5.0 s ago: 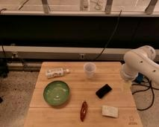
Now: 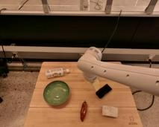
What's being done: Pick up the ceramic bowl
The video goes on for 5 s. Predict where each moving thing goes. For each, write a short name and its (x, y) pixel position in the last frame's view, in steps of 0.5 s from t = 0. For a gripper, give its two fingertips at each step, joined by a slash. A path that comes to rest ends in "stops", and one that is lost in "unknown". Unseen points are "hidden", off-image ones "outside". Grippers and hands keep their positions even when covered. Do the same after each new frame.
robot's right gripper: (96, 90)/(83, 76) (94, 90)/(81, 77) (93, 90)/(78, 79) (92, 89)/(76, 80) (90, 89)/(74, 81) (88, 89)/(72, 81) (87, 89)/(70, 82) (84, 89)/(68, 83) (83, 90)/(66, 85) (81, 90)/(64, 86) (80, 91)/(63, 87)

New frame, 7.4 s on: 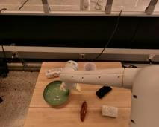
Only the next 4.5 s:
robot's right gripper: (78, 92)/(61, 90) (78, 92)/(61, 91) (78, 92)/(61, 91) (77, 94)/(60, 94) (72, 95)/(62, 96) (69, 96)/(67, 96) (69, 94)/(68, 94) (69, 92)/(68, 92) (69, 91)/(68, 91) (70, 89)/(69, 89)

